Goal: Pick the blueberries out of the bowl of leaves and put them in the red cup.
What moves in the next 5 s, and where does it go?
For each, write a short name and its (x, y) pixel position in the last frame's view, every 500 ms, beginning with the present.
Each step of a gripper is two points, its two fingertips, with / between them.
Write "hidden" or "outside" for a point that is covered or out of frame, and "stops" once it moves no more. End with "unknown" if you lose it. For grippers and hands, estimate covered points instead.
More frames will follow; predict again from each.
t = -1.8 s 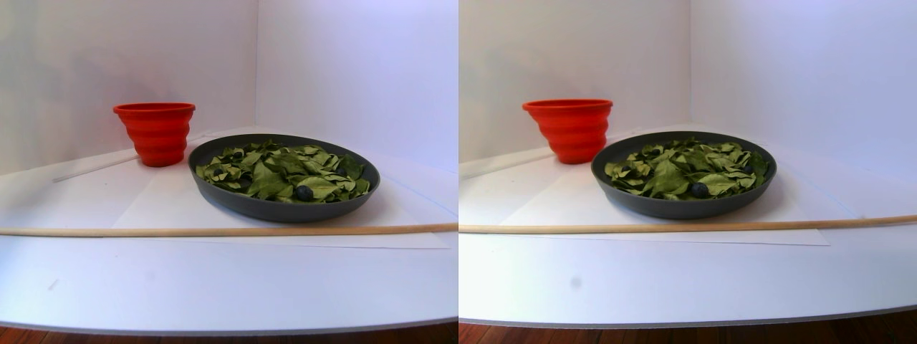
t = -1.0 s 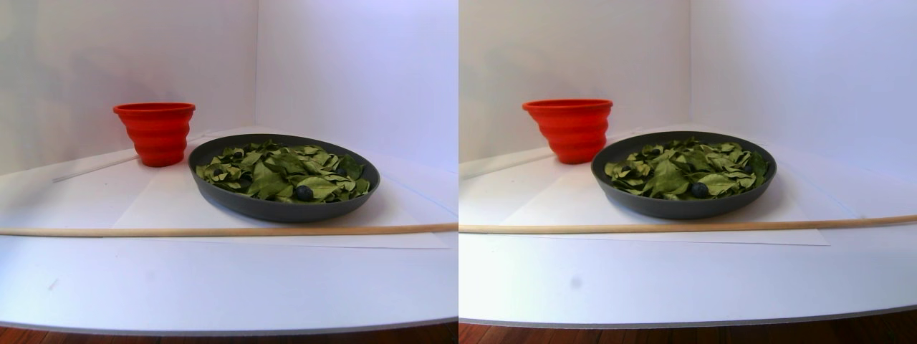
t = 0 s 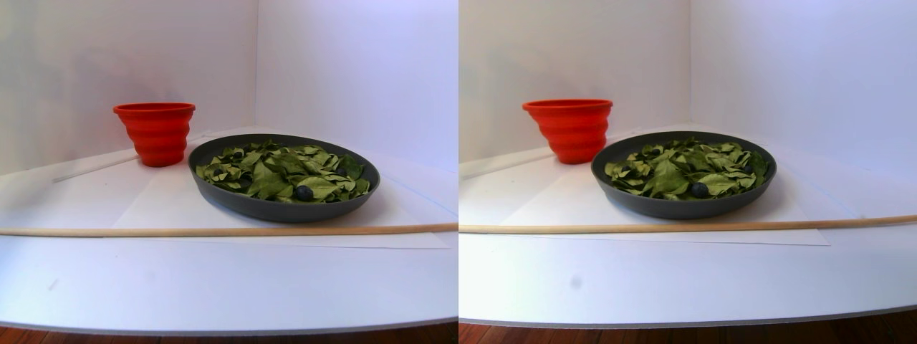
gripper: outside outside outside outside outside outside outside outside (285, 21)/(325, 10) (277, 44)/(314, 36) (272, 68)/(305, 63)

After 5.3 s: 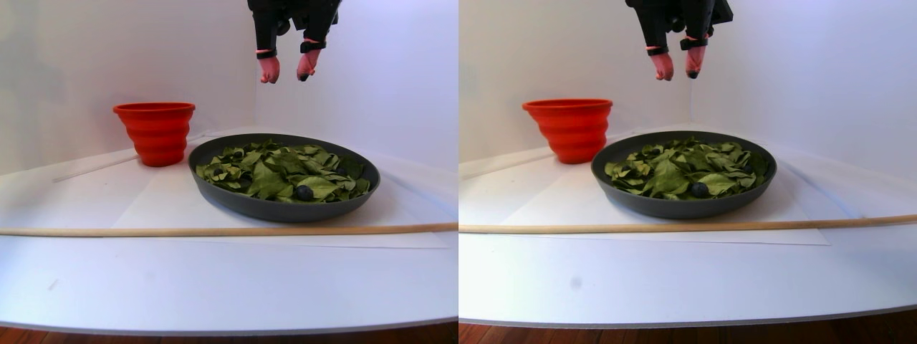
gripper: (271, 82)/(302, 79) (267, 102)/(296, 102) (268, 116)/(296, 117) (269, 128)/(296, 131) (270, 138)/(297, 140) (272, 145)/(297, 146) (271, 151)/(295, 152) (270, 155)/(293, 158) (269, 158)/(291, 162) stops

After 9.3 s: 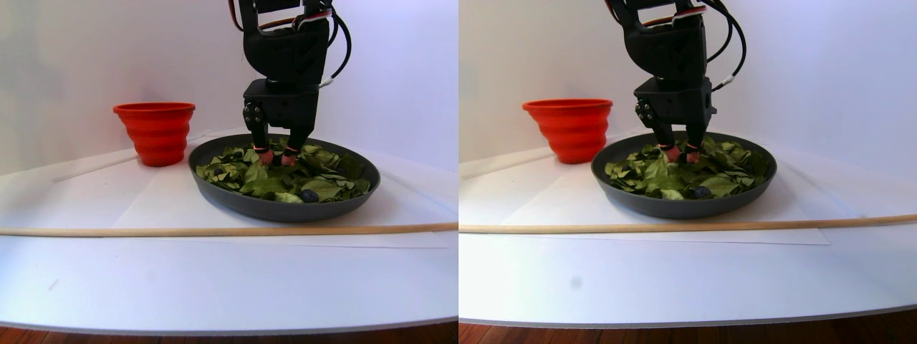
dark blueberry: (277, 161) (271, 149) (266, 138) (259, 127) (244, 117) (229, 107) (216, 98) (198, 92) (178, 83) (166, 75) (159, 86)
gripper: (268, 161)/(285, 162) (263, 150)/(280, 150) (258, 139)/(275, 138) (251, 128)/(268, 127) (236, 118)/(253, 117) (221, 109)/(238, 107) (208, 101)/(224, 99) (191, 94)/(207, 93) (169, 86)/(185, 85) (159, 77)/(173, 76) (149, 85)/(169, 83)

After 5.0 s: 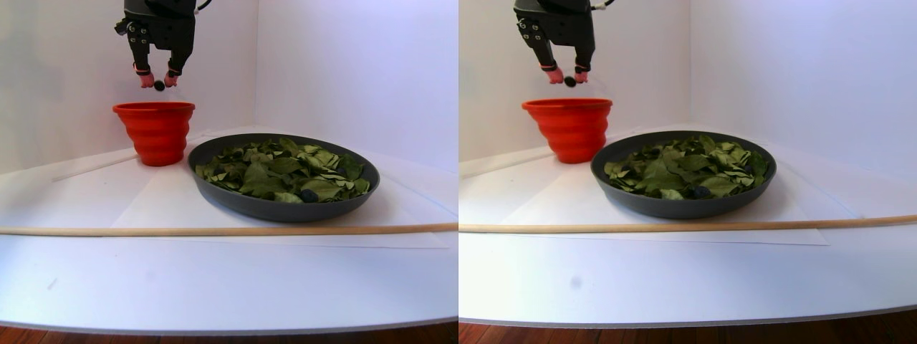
gripper: (149, 85)/(169, 83) (158, 83)/(179, 82) (167, 81)/(190, 80) (177, 82)/(200, 80) (187, 89)/(211, 86) (193, 98)/(218, 95) (200, 107)/(224, 104) (206, 118)/(230, 116) (211, 136)/(235, 133) (210, 147)/(236, 143) (209, 154)/(235, 150)

